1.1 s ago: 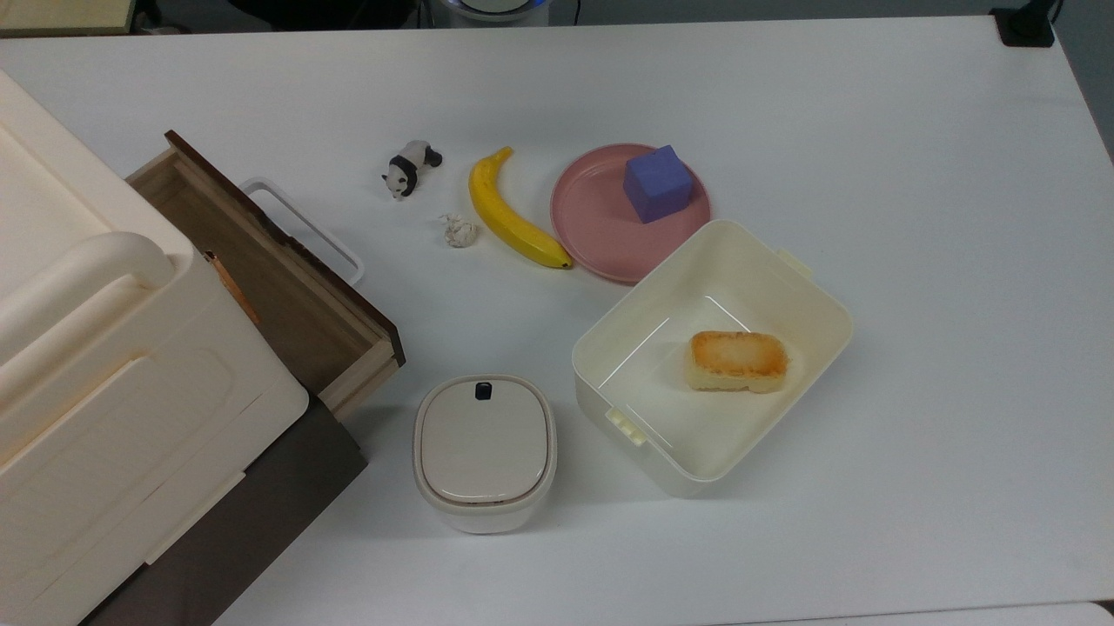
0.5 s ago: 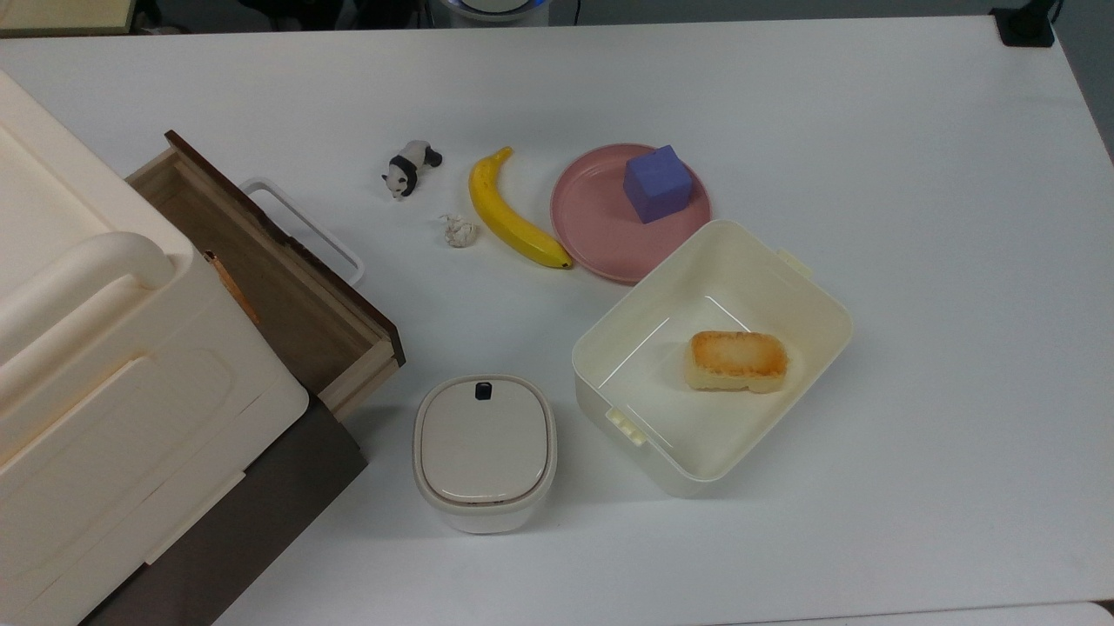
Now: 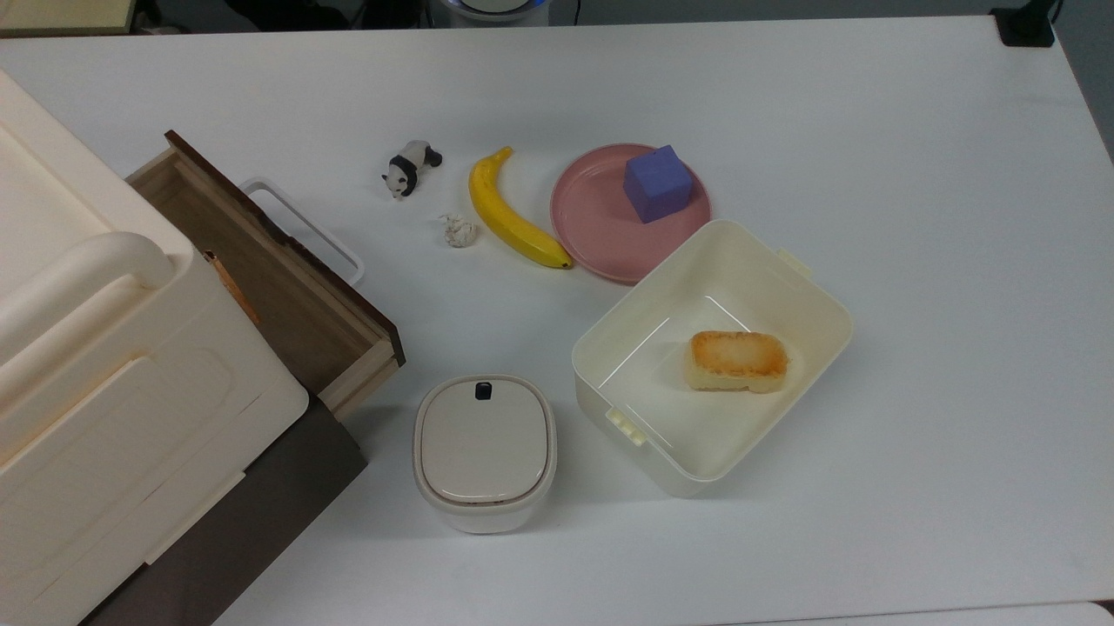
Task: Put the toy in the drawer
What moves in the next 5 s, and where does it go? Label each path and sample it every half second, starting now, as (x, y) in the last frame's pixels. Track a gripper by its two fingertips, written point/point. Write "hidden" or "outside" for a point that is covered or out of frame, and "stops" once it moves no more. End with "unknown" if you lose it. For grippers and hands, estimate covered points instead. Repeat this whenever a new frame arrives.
panda toy: (411, 169) (411, 169) (411, 169) (411, 169) (411, 169) (411, 169) (412, 171) (403, 167) (337, 128) (233, 98) (155, 158)
gripper: (315, 1)/(414, 5) (276, 10)/outside (243, 13)/outside (304, 66)/(381, 55) (335, 111)/(398, 138) (383, 139)/(439, 172) (403, 154)/(454, 183) (411, 166)/(437, 181) (368, 123)/(397, 139) (239, 97)/(259, 113) (186, 176)/(198, 196)

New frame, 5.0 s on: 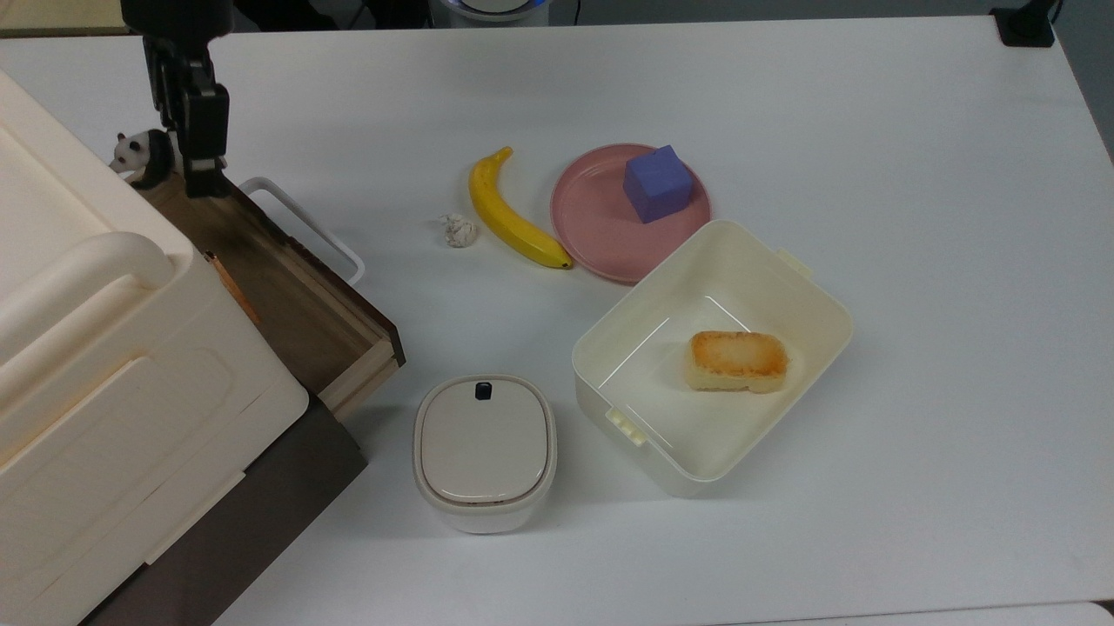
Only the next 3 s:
panda toy: (157, 158) (175, 191) (232, 256) (239, 268) stops
gripper: (186, 171)/(198, 192) (154, 167)/(167, 194) (144, 146)/(159, 190) (154, 103)/(178, 150) outside/(351, 25) outside/(405, 18) (330, 2)/(427, 16)

